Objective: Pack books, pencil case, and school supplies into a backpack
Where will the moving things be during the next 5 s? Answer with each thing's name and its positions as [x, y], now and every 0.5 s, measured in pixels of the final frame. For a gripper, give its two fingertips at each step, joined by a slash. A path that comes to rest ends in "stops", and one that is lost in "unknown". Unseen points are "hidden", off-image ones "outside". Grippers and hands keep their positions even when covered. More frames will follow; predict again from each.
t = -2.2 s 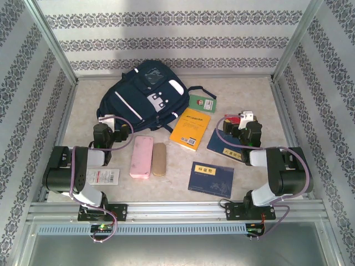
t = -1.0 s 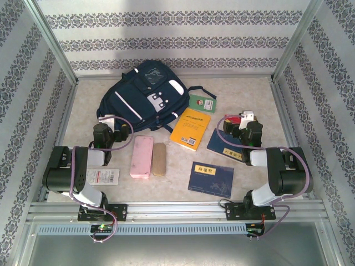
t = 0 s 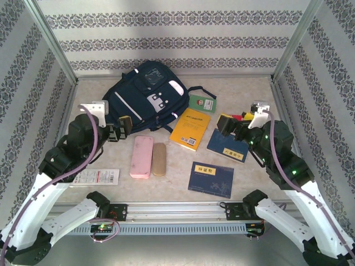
navy backpack: [145, 98] [145, 98] [145, 98] [145, 98] [146, 98] [148, 95] [147, 93] [149, 92] [151, 93] [159, 103] [168, 117]
robot's left gripper: [106, 117]/[130, 118] [119, 120]/[139, 117] [112, 120]/[126, 110] [108, 120]/[118, 112] [112, 126]/[119, 119] [115, 111]/[116, 111] [118, 100]/[118, 100] [120, 91]/[120, 91] [120, 90]/[120, 90] [119, 94]/[120, 94] [135, 112]/[135, 111]
robot's right gripper: [229, 109]/[251, 111] [205, 124]/[225, 125] [192, 128]/[209, 131] [187, 128]/[201, 133] [184, 126]/[197, 131] [183, 126]/[195, 129] [171, 98]/[182, 99] [185, 98]/[199, 105] [187, 105]/[187, 105] [204, 94]/[204, 95] [206, 133]/[220, 135]

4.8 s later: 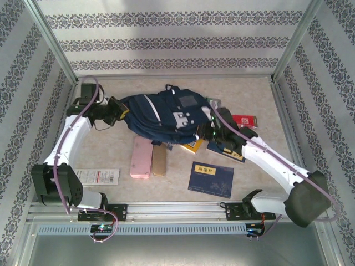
navy backpack: [168, 116] [170, 118] [171, 120] [172, 120] [172, 120] [174, 117] [175, 113] [176, 109] [176, 107] [175, 108] [173, 109]
robot's left gripper: [129, 110]/[129, 109] [135, 112]/[135, 112] [136, 112]/[136, 112] [136, 112]/[137, 112] [137, 111]/[138, 111] [135, 112]/[138, 109] [122, 110]/[135, 106] [149, 132]/[157, 137] [160, 141]/[166, 147] [162, 138]/[168, 146] [162, 139]/[168, 145]
robot's right gripper: [206, 126]/[213, 127] [189, 122]/[201, 123] [158, 109]/[168, 111] [154, 111]/[159, 113] [154, 116]/[156, 117] [162, 107]/[162, 107] [172, 87]/[173, 87] [175, 86]/[175, 86] [172, 86]/[173, 86] [168, 89]/[168, 89] [167, 88]/[168, 88]

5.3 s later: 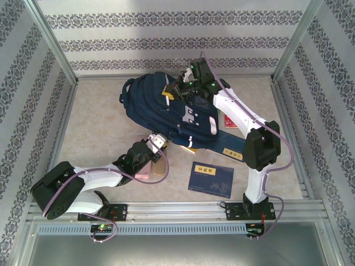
navy backpack: [172, 110] [172, 110] [173, 111] [177, 114] [182, 118] [185, 120] stops
robot's left gripper: [161, 137]/[167, 142] [165, 134]/[167, 136] [164, 134]/[165, 134] [155, 132]/[156, 132] [148, 131]/[148, 131] [145, 130]/[145, 130] [147, 141]/[156, 146] [154, 141]/[163, 145] [159, 135]/[162, 137] [157, 132]/[157, 133] [150, 129]/[150, 129]
robot's right gripper: [166, 89]/[167, 89] [166, 90]/[167, 90] [167, 91]/[168, 92] [171, 96]/[171, 97] [179, 98]/[179, 98] [182, 106]/[183, 106] [183, 105]/[184, 106] [181, 101]/[181, 101] [180, 102]/[180, 102] [180, 103]/[180, 103] [181, 105]/[182, 105]

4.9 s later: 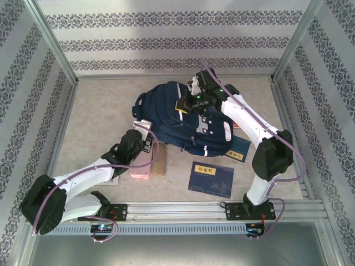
navy backpack: [184, 120] [185, 120] [187, 129] [191, 132] [197, 132] [196, 132] [197, 131] [197, 131] stops
flat red box: [241, 121] [241, 121] [241, 121] [241, 121] [242, 119] [242, 117] [241, 112] stops
blue book with yellow label: [229, 145] [229, 145] [230, 145] [235, 141] [238, 137] [237, 135] [237, 132] stops
robot's left gripper: [150, 131]/[151, 131] [145, 123]/[146, 123] [151, 138]/[152, 138] [163, 152]/[164, 152] [175, 154]/[175, 155] [178, 161]/[178, 162] [173, 161]/[173, 161] [169, 160]/[175, 166] [171, 161]/[177, 166] [174, 162]/[174, 162] [165, 154]/[166, 154]
robot's right gripper: [181, 105]/[182, 105] [181, 105]/[181, 105] [186, 104]/[196, 107] [188, 133]/[198, 142] [197, 146]/[204, 160] [199, 149]/[202, 154] [207, 149]/[207, 149] [205, 147]/[205, 147] [203, 145]/[203, 146] stops

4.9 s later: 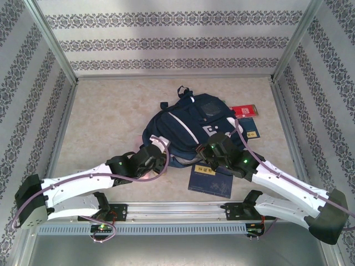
robot's left gripper: [167, 155]/[167, 155] [163, 158]/[172, 165] [168, 154]/[177, 158] [169, 156]/[176, 159] [170, 154]/[174, 156] [168, 149]/[170, 149] [164, 149]/[164, 149] [161, 151]/[161, 151] [159, 151]/[166, 154] [162, 153]/[170, 154] [165, 152]/[171, 153]
robot's right gripper: [203, 144]/[204, 145] [202, 145]/[202, 145] [199, 138]/[200, 139] [198, 139]/[198, 140] [195, 137]/[196, 138] [194, 135]/[194, 136] [193, 135]/[194, 135] [194, 136]/[195, 137] [196, 139]/[196, 139] [194, 139]/[195, 140] [194, 137]/[194, 137]

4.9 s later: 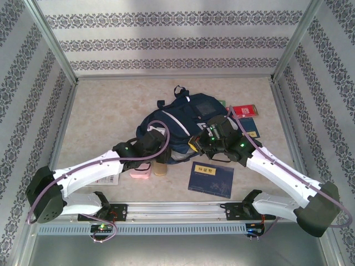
navy backpack: [189, 128] [189, 128] [189, 127] [191, 128] [191, 126] [181, 124] [175, 124] [182, 127] stops
robot's left gripper: [165, 152]/[171, 153] [166, 154]/[169, 154] [166, 153]/[166, 153] [161, 150]/[162, 150] [160, 149]/[160, 149] [146, 132]/[146, 132] [165, 154]/[165, 154] [177, 155]/[178, 155] [181, 157]/[182, 157] stops
robot's right gripper: [194, 137]/[194, 138] [194, 137]/[194, 137] [197, 135]/[197, 136] [204, 138]/[204, 138] [213, 140]/[213, 140] [197, 105]/[197, 105] [209, 126]/[217, 129] [202, 135]/[210, 141] [193, 139]/[199, 148] [195, 144]/[196, 146] [201, 141]/[202, 141]

